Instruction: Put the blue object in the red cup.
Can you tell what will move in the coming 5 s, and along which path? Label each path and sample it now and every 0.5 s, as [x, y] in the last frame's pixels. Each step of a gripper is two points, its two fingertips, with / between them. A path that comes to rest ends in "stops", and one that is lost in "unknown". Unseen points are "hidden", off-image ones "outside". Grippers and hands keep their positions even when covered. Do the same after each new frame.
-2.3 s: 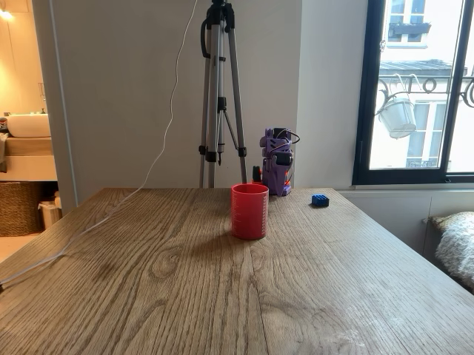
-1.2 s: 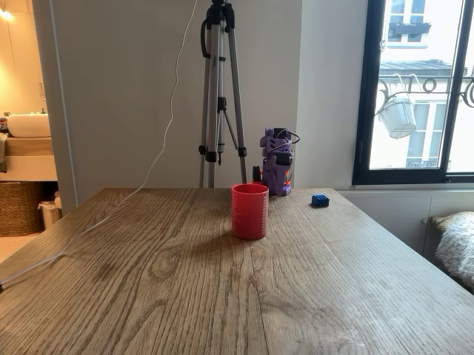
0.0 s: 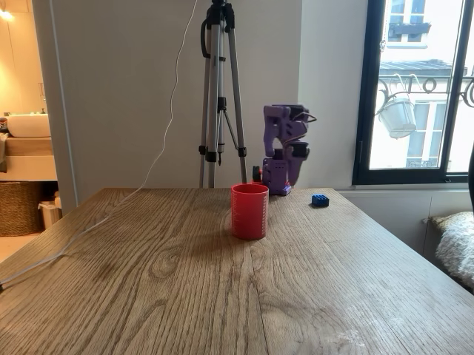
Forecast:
blue toy brick: [320, 200] [320, 200] [320, 200] [320, 200] [320, 200] [320, 200] [320, 200] [320, 200] [319, 200] [319, 198] [320, 184]
purple robot gripper: [293, 186]/[291, 184] [316, 189]/[312, 187] [318, 188]/[315, 187] [320, 188]/[318, 187] [322, 190]/[320, 188] [324, 193]/[320, 189] [327, 198]/[317, 189] [328, 202]/[315, 191] [326, 206]/[314, 194] [324, 205]/[314, 193] [324, 189]/[316, 181]

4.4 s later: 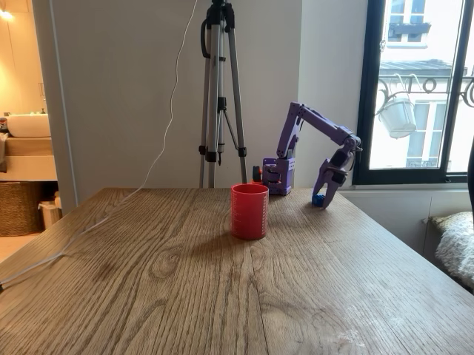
blue toy brick: [319, 200] [319, 186] [320, 173] [304, 156] [264, 135] [260, 148] [257, 162] [254, 173] hidden hidden hidden
purple robot gripper: [324, 209]/[314, 196] [324, 193]/[316, 183] [324, 177]/[317, 170] [307, 157]/[303, 154] [265, 131]/[264, 134] [262, 146]/[260, 147] [258, 160]/[257, 160] [255, 173]/[254, 171] [252, 179]/[253, 174] [256, 172]/[258, 168] [266, 157]/[265, 155]

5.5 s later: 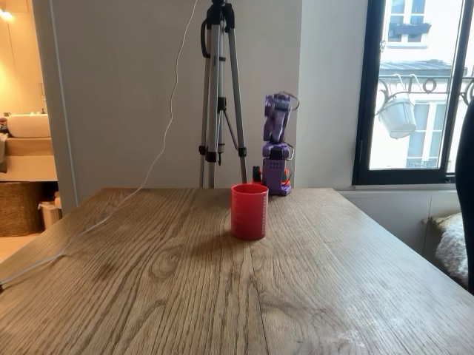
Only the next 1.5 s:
purple robot gripper: [276, 141]/[273, 142] [271, 179]/[270, 178] [270, 195]/[270, 193] [270, 196]/[270, 194]

